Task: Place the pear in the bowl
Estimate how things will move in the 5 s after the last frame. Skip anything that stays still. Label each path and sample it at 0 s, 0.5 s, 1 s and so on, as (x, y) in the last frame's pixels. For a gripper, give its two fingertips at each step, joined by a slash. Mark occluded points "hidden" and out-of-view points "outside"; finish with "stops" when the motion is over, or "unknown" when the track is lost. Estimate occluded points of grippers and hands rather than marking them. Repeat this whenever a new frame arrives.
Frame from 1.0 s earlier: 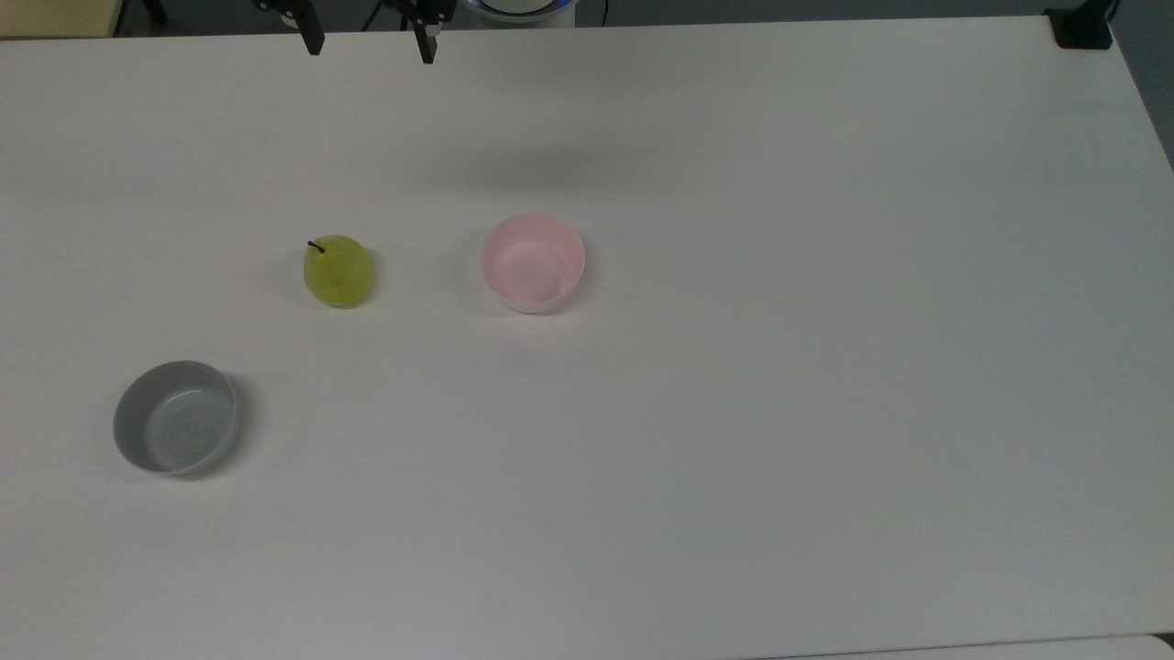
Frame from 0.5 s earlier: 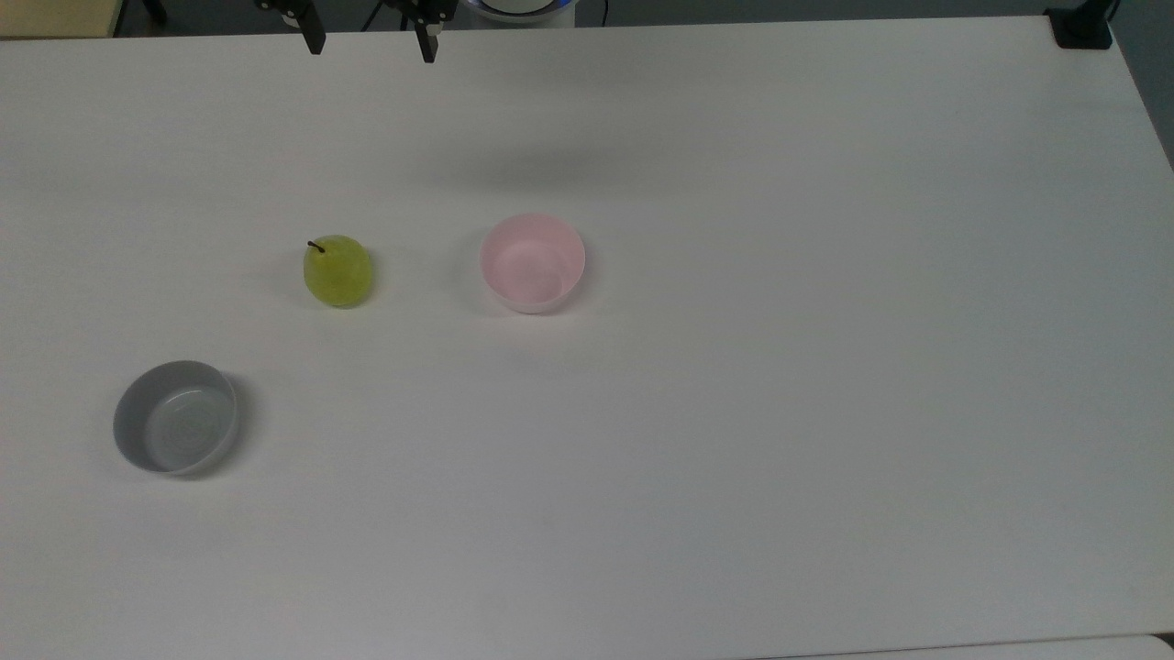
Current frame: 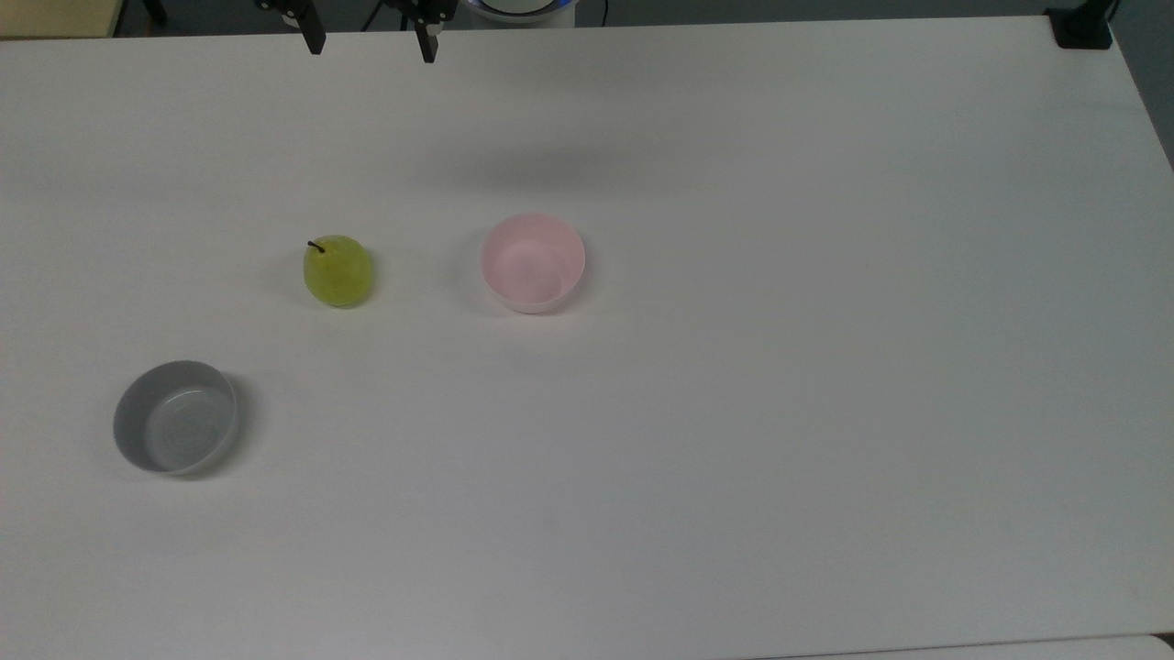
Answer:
green pear: (338, 271) (338, 271) (338, 271) (338, 271) (338, 271) (338, 271) (340, 272) (339, 262) (318, 213) (280, 123) (308, 61)
gripper: (325, 46)/(428, 50) (298, 49)/(404, 43) (217, 73)/(323, 65) (225, 162)/(320, 155) (263, 223)/(349, 215) (284, 269)/(366, 260) (308, 274)/(364, 267) (308, 272)/(364, 265) (289, 221)/(349, 214) (239, 115)/(307, 107) (270, 55)/(341, 47)

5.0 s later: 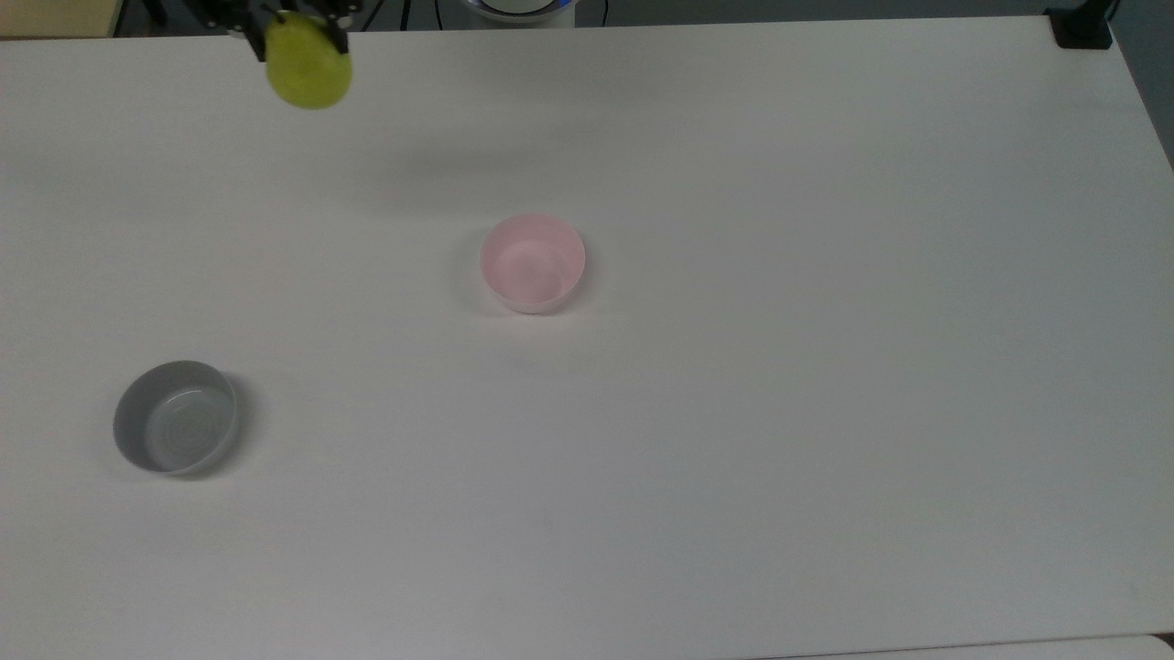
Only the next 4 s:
green pear: (308, 61) (431, 101) (478, 192) (509, 239) (525, 253) stops
gripper: (271, 55)/(343, 47) (396, 97)/(462, 84) (446, 191)/(504, 178) (480, 245)/(535, 232) (498, 255)/(551, 241) (483, 254)/(562, 239) (444, 182)/(533, 171) (347, 78)/(447, 76) (324, 48)/(428, 48)

